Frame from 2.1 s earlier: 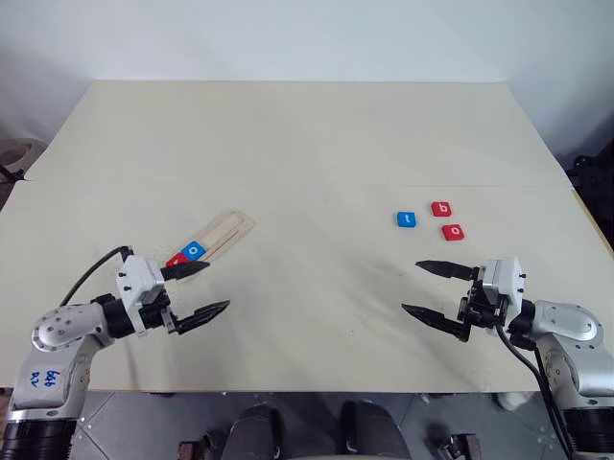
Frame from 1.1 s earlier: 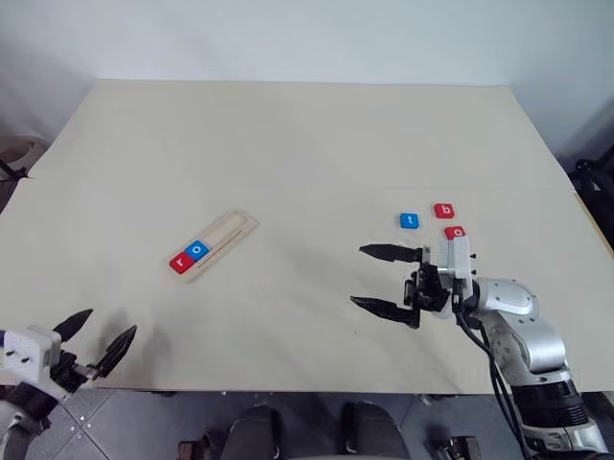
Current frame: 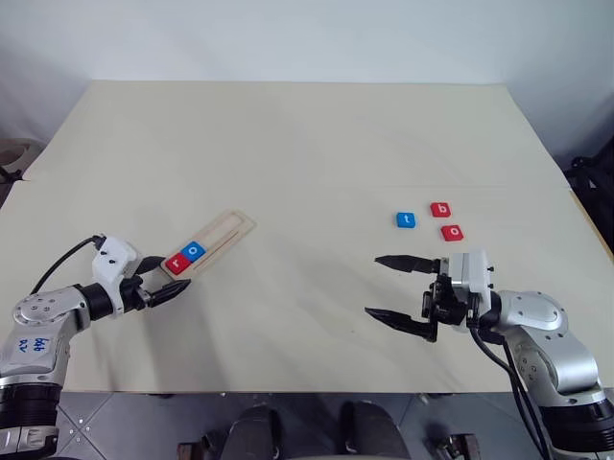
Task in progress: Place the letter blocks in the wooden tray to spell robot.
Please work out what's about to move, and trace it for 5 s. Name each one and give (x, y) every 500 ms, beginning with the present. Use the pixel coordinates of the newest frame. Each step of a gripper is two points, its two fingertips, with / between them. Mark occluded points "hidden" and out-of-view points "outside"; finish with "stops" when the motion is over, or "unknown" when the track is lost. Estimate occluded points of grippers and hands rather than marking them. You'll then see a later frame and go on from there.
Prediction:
wooden tray: (208, 245) (272, 262) (328, 289) (338, 284) (337, 285) stops
red letter r block: (178, 264) (236, 271) (290, 285) (301, 278) (299, 277) stops
blue letter o block: (193, 251) (255, 264) (310, 286) (320, 280) (319, 279) stops
red letter b block: (440, 209) (447, 212) (447, 212) (449, 212) (445, 211) (441, 209) (441, 209) (441, 209) (437, 208) (433, 232) (428, 255)
left gripper: (166, 258)/(191, 280) (229, 259)/(242, 292) (287, 271)/(287, 307) (286, 260)/(288, 297) (255, 247)/(263, 289) (271, 254)/(278, 300) (278, 247)/(289, 292) (281, 241)/(294, 287) (287, 229)/(302, 276) (290, 228)/(304, 274) (293, 226)/(306, 271)
right gripper: (374, 259)/(365, 308) (409, 277)/(397, 323) (453, 309)/(434, 350) (483, 309)/(453, 343) (535, 298)/(488, 319) (508, 239)/(464, 250) (472, 219)/(431, 228) (457, 215)/(419, 222) (451, 202)/(419, 207) (445, 226)/(418, 231) (440, 250)/(417, 256)

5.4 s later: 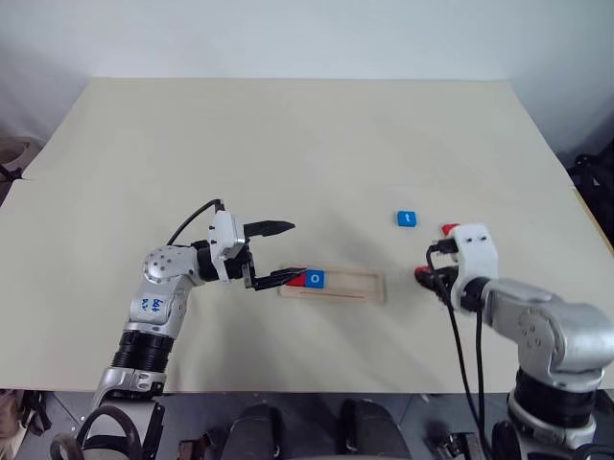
red letter b block: (424, 274) (421, 283) (422, 286) (419, 285) (413, 280) (407, 276) (361, 268) (334, 277) (335, 280) (336, 280) (340, 281)
left gripper: (296, 225)/(307, 269) (292, 235)/(301, 280) (286, 249)/(294, 295) (284, 253)/(292, 300) (284, 253)/(293, 301) (285, 253)/(294, 302) (280, 256)/(290, 304) (278, 259)/(288, 306) (278, 257)/(289, 305) (279, 257)/(289, 304) (281, 253)/(291, 299)
right gripper: (436, 269)/(415, 275) (450, 276)/(432, 293) (471, 277)/(457, 308) (467, 276)/(457, 312) (440, 271)/(435, 300) (414, 266)/(413, 289) (359, 258)/(360, 279) (333, 263)/(332, 288) (350, 265)/(349, 292) (403, 273)/(396, 294) (500, 272)/(467, 298)

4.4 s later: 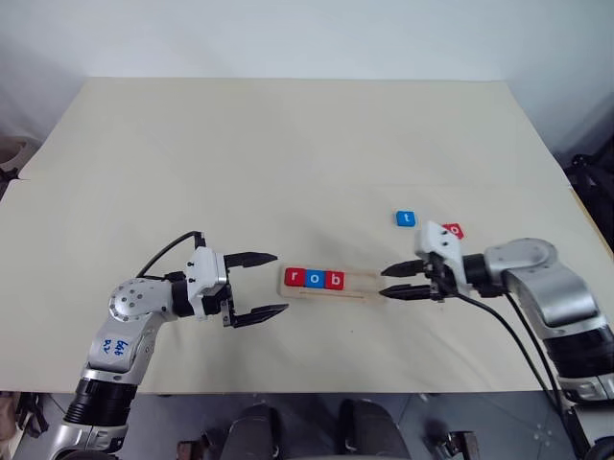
red letter o block: (453, 232) (461, 236) (455, 232) (455, 232) (455, 232) (452, 232) (439, 263) (426, 292) (428, 293) (427, 292) (382, 277)
left gripper: (278, 258)/(289, 305) (280, 255)/(291, 301) (284, 247)/(294, 292) (286, 246)/(295, 291) (286, 244)/(296, 290) (288, 243)/(298, 289) (288, 246)/(298, 292) (289, 250)/(298, 296) (286, 252)/(295, 298) (286, 258)/(293, 307) (288, 258)/(293, 309)
right gripper: (380, 273)/(378, 292) (497, 274)/(466, 301) (510, 264)/(472, 287) (473, 228)/(436, 243) (468, 223)/(432, 236) (463, 227)/(438, 233) (449, 258)/(427, 263) (439, 281)/(407, 292) (430, 266)/(424, 302) (421, 277)/(424, 303) (379, 265)/(379, 288)

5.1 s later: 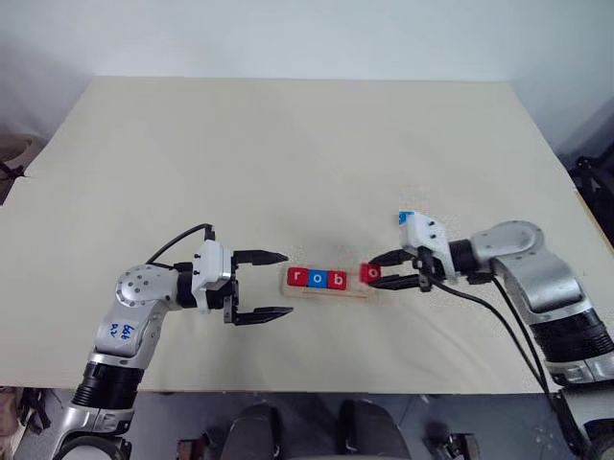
red letter o block: (370, 273) (365, 277) (359, 281) (355, 283) (353, 282) stops
blue letter t block: (408, 219) (407, 219) (406, 219) (406, 218) (406, 218) (410, 220) (412, 220) (409, 220) (407, 219) (406, 218) (422, 232)
left gripper: (289, 258)/(294, 309) (288, 257)/(294, 307) (287, 257)/(294, 306) (287, 257)/(294, 306) (287, 256)/(294, 305) (285, 256)/(294, 305) (285, 257)/(294, 304) (285, 254)/(295, 301) (286, 251)/(296, 297) (288, 250)/(298, 297) (295, 245)/(304, 293)
right gripper: (368, 262)/(367, 284) (371, 267)/(370, 290) (374, 272)/(373, 295) (371, 281)/(371, 295) (363, 278)/(362, 283) (399, 269)/(395, 279) (446, 254)/(429, 273) (437, 237)/(413, 251) (427, 219)/(397, 230) (415, 213)/(395, 217) (433, 228)/(413, 233)

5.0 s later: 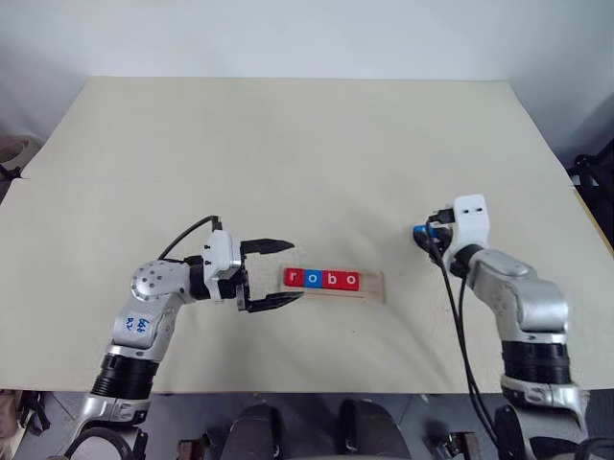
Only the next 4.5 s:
blue letter t block: (422, 232) (433, 272) (430, 279) (431, 278) (428, 279) (404, 277) (381, 275) (375, 283) (369, 282) (369, 282)
left gripper: (295, 245)/(304, 293) (307, 250)/(315, 297) (303, 245)/(311, 292) (294, 244)/(303, 291) (290, 244)/(299, 291) (289, 244)/(299, 291) (289, 244)/(299, 291) (289, 245)/(300, 292) (289, 246)/(301, 293) (285, 249)/(296, 296)
right gripper: (433, 228)/(413, 233) (444, 269)/(423, 274) (466, 253)/(430, 278) (453, 256)/(445, 295) (431, 253)/(432, 292) (406, 259)/(407, 290) (381, 265)/(383, 287) (376, 272)/(377, 293) (368, 263)/(369, 296) (403, 261)/(400, 297)

